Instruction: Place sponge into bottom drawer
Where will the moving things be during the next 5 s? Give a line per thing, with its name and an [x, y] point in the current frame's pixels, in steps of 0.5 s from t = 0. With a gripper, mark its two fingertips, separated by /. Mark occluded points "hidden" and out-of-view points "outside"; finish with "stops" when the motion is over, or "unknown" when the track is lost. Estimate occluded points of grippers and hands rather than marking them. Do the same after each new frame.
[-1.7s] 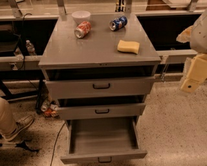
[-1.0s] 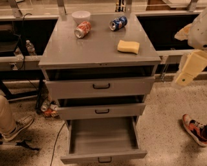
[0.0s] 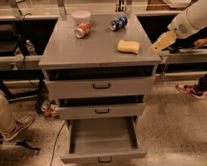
yellow sponge: [128, 47] [128, 47] [128, 47] [128, 47] [128, 47] [128, 47] [128, 47] [130, 47] [133, 45] [136, 44] [138, 45]
robot gripper: [150, 53]/[158, 40] [145, 53]/[152, 42] [140, 53]/[146, 43] [135, 53]/[140, 44] [130, 52]/[135, 43] [126, 52]/[130, 42] [125, 53]/[128, 43] [126, 52]/[129, 43] [130, 50]/[132, 42] [134, 48]/[136, 41] [136, 48]/[138, 42]

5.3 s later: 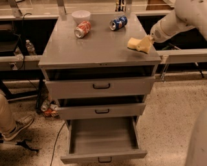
yellow sponge: [139, 46] [142, 62] [144, 79] [143, 85] [138, 100] [132, 114] [131, 118] [124, 130] [118, 136] [113, 138] [114, 137]
robot gripper: [137, 50]/[139, 43] [140, 67]/[141, 60] [142, 84]/[144, 77] [141, 90]/[142, 82] [136, 105]/[138, 97] [130, 119]/[132, 111] [130, 123]/[131, 115] [123, 135]/[126, 126] [116, 141]/[119, 131] [111, 144]/[114, 135] [112, 143]/[114, 134]

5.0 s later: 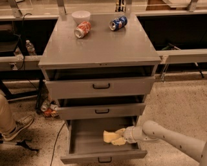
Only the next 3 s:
yellow sponge: [114, 137] [114, 135] [112, 134] [112, 133] [111, 133] [112, 133] [113, 134]
robot gripper: [112, 143]/[114, 134] [112, 140]/[115, 131] [110, 139]/[114, 130] [109, 138]/[114, 130] [108, 137]/[114, 130] [108, 137]/[116, 129] [107, 139]/[123, 126]

